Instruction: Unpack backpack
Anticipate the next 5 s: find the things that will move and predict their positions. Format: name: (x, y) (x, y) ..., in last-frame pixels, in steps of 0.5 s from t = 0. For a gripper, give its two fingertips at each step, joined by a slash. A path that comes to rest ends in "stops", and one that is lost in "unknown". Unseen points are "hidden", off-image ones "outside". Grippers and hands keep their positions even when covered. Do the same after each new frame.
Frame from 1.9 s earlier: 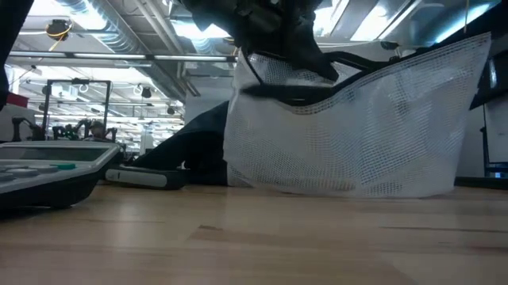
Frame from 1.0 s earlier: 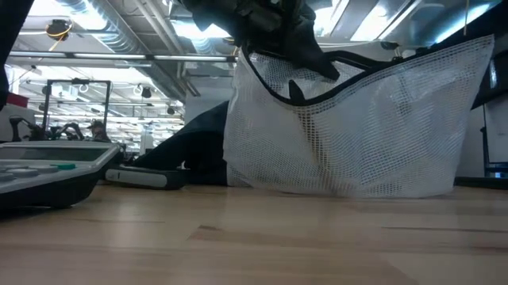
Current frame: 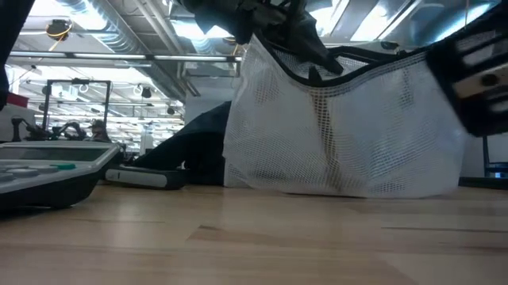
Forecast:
white mesh zipper pouch: (354, 119) (357, 113) (359, 107) (361, 101) (360, 94) (358, 91) (360, 97) (363, 88) (362, 94) (361, 100) (358, 103)
black pen: (326, 128) (333, 123) (340, 117) (342, 111) (323, 104) (303, 120) (309, 160) (310, 152) (307, 161) (303, 170) (303, 172)
dark marker: (327, 177) (324, 173) (321, 168) (318, 161) (314, 149) (313, 146) (321, 158) (326, 150) (323, 161) (319, 172) (321, 174)
pink eraser: (326, 185) (328, 182) (330, 178) (331, 174) (328, 172) (326, 173) (330, 174) (337, 168) (334, 177) (332, 185) (327, 187)
left gripper: (341, 73)/(337, 69) (342, 67)/(337, 63) (342, 62)/(338, 58) (342, 55)/(338, 51) (340, 47)/(335, 43) (339, 40)/(334, 36) (341, 47)/(337, 43) (341, 40)/(336, 36) (340, 45)/(336, 41) (340, 49)/(335, 45) (342, 52)/(337, 48)
right gripper: (429, 55)/(468, 131) (403, 87)/(460, 104) (378, 119)/(451, 78) (353, 138)/(436, 64) (328, 102)/(394, 97) (321, 64)/(405, 111) (368, 33)/(430, 25) (350, 25)/(419, 17) (351, 32)/(408, 24) (353, 40)/(397, 32) (355, 49)/(384, 43)

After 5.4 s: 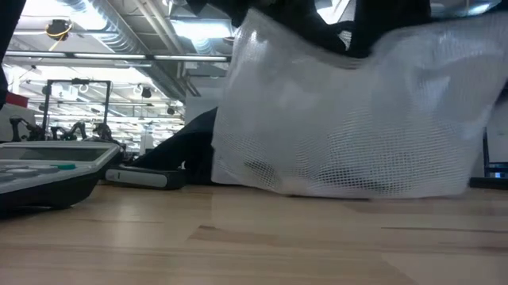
white mesh zipper pouch: (356, 106) (351, 103) (347, 103) (341, 102) (349, 97) (378, 94) (401, 91) (371, 93) (341, 96) (311, 98) (309, 98)
black pen: (303, 173) (303, 171) (304, 171) (306, 171) (326, 168) (368, 168) (403, 164) (362, 171) (322, 179) (281, 186) (278, 186)
dark marker: (322, 177) (323, 175) (324, 175) (325, 174) (343, 171) (381, 170) (418, 166) (377, 174) (336, 181) (295, 188) (292, 189)
pink eraser: (324, 188) (325, 186) (326, 187) (329, 187) (344, 186) (370, 187) (391, 186) (364, 189) (338, 192) (311, 195) (308, 195)
left gripper: (344, 54)/(339, 50) (341, 47)/(335, 43) (336, 43)/(331, 33) (317, 33)/(318, 14) (298, 20)/(306, 0) outside (202, 80)/(217, 43) (157, 93)/(178, 75) (112, 106)/(140, 108) (67, 119)/(102, 141) (53, 128)/(104, 141)
right gripper: (357, 57)/(373, 51) (357, 61)/(372, 53) (358, 64)/(371, 56) (356, 62)/(364, 58) (364, 57)/(371, 55) (392, 54)/(398, 51) (410, 45)/(417, 43) (398, 53)/(405, 51) (387, 61)/(394, 59) (375, 70)/(383, 67) (373, 69)/(381, 66)

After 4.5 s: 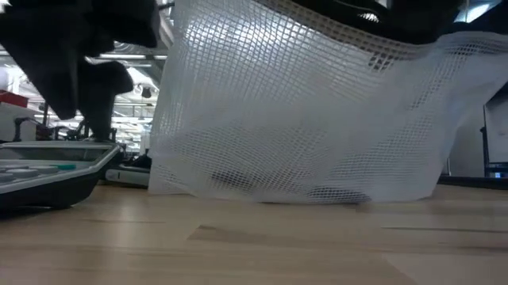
white mesh zipper pouch: (311, 98) (309, 98) (307, 98) (305, 98) (305, 98) (305, 98) (292, 100) (279, 102) (280, 105) (308, 105) (340, 102)
black pen: (281, 186) (278, 186) (275, 187) (271, 187) (271, 187) (271, 187) (259, 187) (247, 186) (251, 187) (284, 188) (323, 188)
dark marker: (295, 188) (292, 189) (288, 189) (284, 189) (284, 189) (284, 189) (272, 189) (260, 188) (262, 188) (293, 189) (332, 190)
pink eraser: (311, 195) (308, 195) (305, 195) (302, 195) (302, 195) (302, 195) (288, 192) (274, 190) (274, 190) (304, 192) (339, 195)
silver desk calculator: (28, 174) (25, 174) (22, 175) (19, 175) (13, 176) (6, 166) (4, 145) (1, 123) (1, 117) (5, 126) (45, 128)
left gripper: (67, 119)/(102, 141) (53, 128)/(104, 141) (38, 138)/(107, 141) (24, 147)/(110, 141) (19, 150)/(99, 146) (6, 131)/(71, 139) (4, 103)/(45, 119) (1, 75)/(19, 99) (0, 63)/(13, 91) (7, 68)/(23, 93) (54, 67)/(60, 86)
right gripper: (375, 70)/(383, 67) (373, 69)/(381, 66) (371, 68)/(379, 66) (370, 66)/(378, 65) (370, 66)/(378, 65) (368, 66)/(376, 65) (355, 71)/(364, 70) (343, 76)/(352, 75) (344, 86)/(353, 86) (376, 89)/(385, 90) (406, 81)/(415, 82)

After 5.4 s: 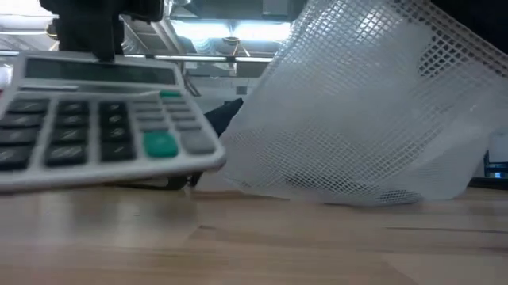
white mesh zipper pouch: (359, 99) (389, 100) (391, 104) (374, 99) (353, 97) (339, 99) (341, 103) (350, 105) (362, 106) (375, 105) (388, 105)
black pen: (349, 188) (372, 188) (367, 188) (350, 185) (322, 180) (304, 182) (305, 186) (314, 186) (329, 187) (353, 190) (377, 193)
dark marker: (357, 191) (382, 191) (380, 191) (366, 187) (342, 184) (328, 186) (327, 189) (336, 189) (353, 190) (377, 193) (401, 195)
pink eraser: (361, 196) (383, 195) (378, 195) (351, 194) (328, 191) (316, 192) (322, 193) (329, 193) (340, 194) (362, 196) (383, 198)
silver desk calculator: (91, 125) (134, 143) (120, 147) (104, 182) stops
left gripper: (106, 61)/(99, 75) (123, 75)/(114, 88) (136, 77)/(126, 89) (92, 84)/(133, 80) (88, 71)/(126, 62) (88, 77)/(131, 63) (173, 81)/(130, 92) (212, 87)/(140, 103) (221, 96)/(158, 107) (224, 107)/(179, 113) (228, 118)/(200, 119)
right gripper: (421, 74)/(429, 74) (456, 75)/(464, 77) (431, 72)/(439, 73) (373, 43)/(381, 46) (349, 36)/(357, 39) (335, 28)/(343, 30) (363, 33)/(370, 35) (381, 39)/(389, 40) (391, 38)/(399, 40) (396, 30)/(404, 31) (401, 21)/(409, 23)

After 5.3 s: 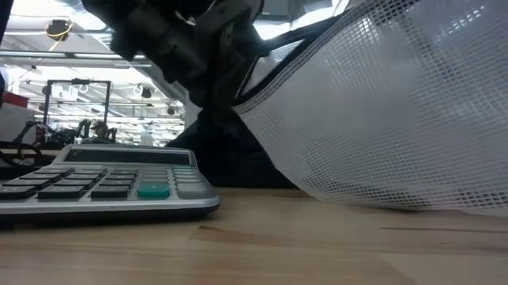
silver desk calculator: (103, 184) (103, 184) (103, 184) (103, 184) (103, 185) (100, 186) (92, 187) stops
left gripper: (230, 125)/(214, 123) (177, 135)/(179, 124) (134, 144)/(152, 128) (130, 149)/(155, 145) (130, 149)/(155, 155) (140, 150)/(155, 158) (136, 145)/(155, 157) (130, 133)/(146, 154) (123, 115)/(132, 149) (115, 98)/(118, 144) (103, 116)/(83, 152)
right gripper: (405, 16)/(413, 17) (392, 19)/(400, 20) (381, 22)/(389, 22) (381, 22)/(389, 22) (381, 22)/(389, 22) (381, 22)/(389, 22) (381, 22)/(389, 22) (380, 22)/(388, 22) (380, 22)/(388, 22) stops

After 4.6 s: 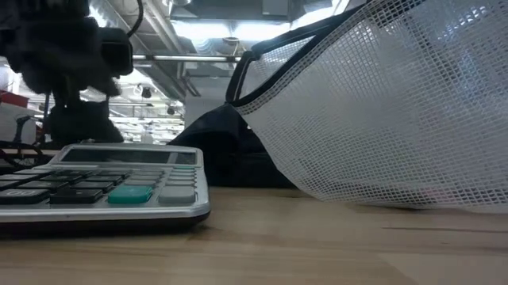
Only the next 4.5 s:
black pen: (392, 195) (391, 194) (391, 193) (391, 193) (391, 193) (391, 193) (388, 194) (384, 196) stops
dark marker: (416, 196) (415, 195) (414, 195) (414, 195) (414, 195) (414, 195) (412, 196) (408, 198) stops
silver desk calculator: (89, 189) (90, 190) (91, 189) (91, 184) (88, 161) (90, 78) (129, 7) (211, 11) (241, 38) (266, 59)
left gripper: (113, 94)/(115, 142) (100, 122)/(75, 155) (91, 145)/(48, 164) (100, 147)/(69, 160) (104, 128)/(78, 143) (110, 72)/(89, 86) (129, 21)/(115, 32) (171, 10)/(160, 22) (193, 24)/(184, 36) (210, 36)/(202, 48)
right gripper: (379, 22)/(387, 22) (376, 22)/(383, 22) (373, 22)/(381, 22) (373, 22)/(381, 22) (373, 22)/(381, 22) (374, 22)/(382, 22) (406, 25)/(416, 28) (452, 29)/(463, 35) (446, 25)/(458, 31) (442, 21)/(453, 28)

